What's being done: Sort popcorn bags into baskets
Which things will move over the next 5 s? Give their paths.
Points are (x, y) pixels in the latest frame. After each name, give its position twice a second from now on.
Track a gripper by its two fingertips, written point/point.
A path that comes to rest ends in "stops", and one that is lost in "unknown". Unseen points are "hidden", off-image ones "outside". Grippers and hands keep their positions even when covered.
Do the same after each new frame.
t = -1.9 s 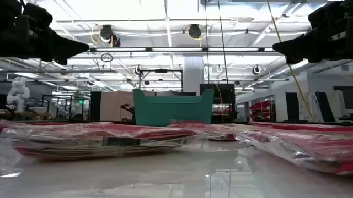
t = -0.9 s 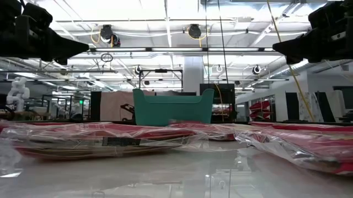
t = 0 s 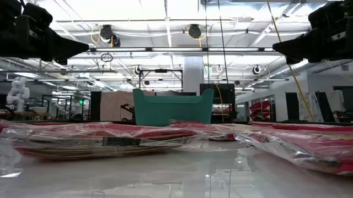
robot's left gripper: (89, 48)/(89, 47) (89, 48)/(89, 47) (89, 48)/(89, 47) (89, 48)/(89, 47) (89, 48)/(89, 47) (89, 48)/(89, 47) (89, 47)/(89, 47) (89, 47)/(89, 46) (90, 19)/(90, 19) outside outside
robot's right gripper: (275, 56)/(275, 56) (275, 56)/(275, 56) (273, 37)/(273, 37) (270, 20)/(270, 20) outside outside (234, 2)/(234, 2) (249, 31)/(249, 31) (289, 66)/(289, 66) (319, 93)/(326, 94) (323, 117)/(329, 115)

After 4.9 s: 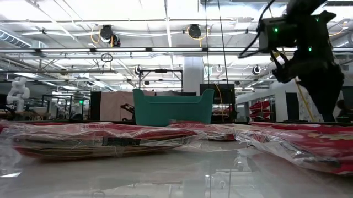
red popcorn bag: (281, 126) (281, 125) (277, 124) (272, 120) (245, 97) (235, 80) (227, 62) (222, 44) (222, 34) hidden hidden
robot's left gripper: outside outside outside outside (190, 18)/(192, 14) (202, 41)/(213, 19) (215, 30)/(219, 13) (215, 21)/(216, 3) (217, 12)/outside outside outside
robot's right gripper: (328, 112)/(333, 110) (313, 128)/(320, 126) (312, 133)/(316, 132) (305, 120)/(305, 120) (267, 66)/(267, 66) (244, 43)/(244, 43) (231, 24)/(231, 24) (229, 12)/(229, 12) outside outside outside

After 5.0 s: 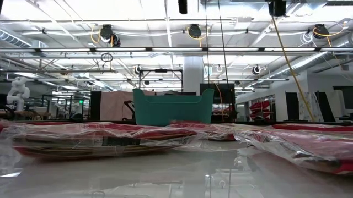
red popcorn bag: hidden hidden (213, 18) hidden hidden hidden hidden hidden (214, 1) (197, 6) (194, 10)
robot's left gripper: outside outside outside outside outside outside outside outside outside (181, 9)/outside (172, 21)/(177, 5)
robot's right gripper: outside outside outside/(247, 10) outside/(223, 23) outside/(204, 12) outside outside outside outside/(216, 0) (198, 7)/(198, 8) (198, 8)/(198, 9)

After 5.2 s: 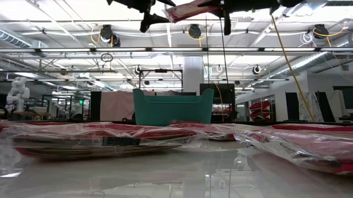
red popcorn bag: (193, 10) (189, 10) (180, 27) (170, 48) (176, 71) (180, 94) (178, 103) hidden hidden hidden hidden
robot's left gripper: (171, 22)/(175, 6) (173, 9)/(173, 6) (167, 15)/(167, 14) (159, 41)/(159, 40) (166, 64)/(166, 63) (170, 87)/(171, 86) (167, 97)/(168, 96) (165, 98)/(166, 97) (147, 79)/(148, 78) (120, 96)/(123, 95) (131, 103)/(134, 102)
robot's right gripper: (197, 7)/(198, 8) (193, 7)/(193, 9) (197, 28)/(199, 35) (209, 33)/(213, 41) (209, 32)/(213, 41) (211, 36)/(216, 44) (212, 36)/(216, 44) (212, 34)/(216, 43) (212, 36)/(217, 45) (212, 36)/(217, 45) (211, 31)/(215, 41)

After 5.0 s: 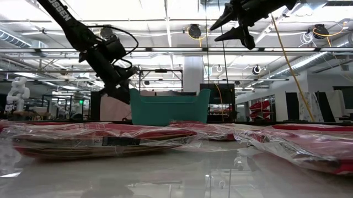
teal plastic basket: (170, 109) (178, 109) stops
robot's left gripper: (131, 103)/(134, 102) (131, 105)/(134, 103) (118, 101)/(121, 99) (144, 80)/(148, 75) (157, 98)/(172, 81) (165, 130)/(182, 113) (166, 134)/(177, 124) (161, 141)/(171, 134) (172, 128)/(173, 128) (166, 111)/(166, 111) (141, 105)/(141, 105)
robot's right gripper: (211, 31)/(215, 41) (218, 43)/(224, 51) (232, 61)/(240, 70) (231, 59)/(239, 70) (245, 48)/(250, 62) (284, 45)/(284, 59) (287, 41)/(287, 54) (283, 43)/(283, 55) (268, 41)/(271, 54) (245, 55)/(251, 66) (226, 72)/(232, 84)

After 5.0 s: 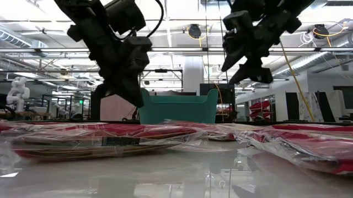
red popcorn bag: (179, 125) (179, 125) (178, 123) (180, 100) (188, 62) (188, 53) (187, 53) (185, 56) (177, 47) (179, 39) (176, 49)
robot's left gripper: (141, 105)/(141, 105) (138, 132)/(151, 123) (149, 133)/(153, 130) (149, 104)/(149, 104) (157, 63)/(157, 63) (154, 54)/(154, 54) (154, 55)/(154, 55) (153, 56)/(154, 55) (124, 41)/(131, 39) (110, 44)/(116, 43) (114, 57)/(120, 55)
robot's right gripper: (226, 72)/(232, 84) (230, 71)/(236, 84) (230, 70)/(236, 82) (215, 46)/(218, 60) (207, 21)/(209, 31) (202, 22)/(203, 35) (193, 32)/(193, 43) (193, 38)/(193, 39) (187, 33)/(187, 33) (189, 28)/(189, 29) (187, 37)/(187, 37)

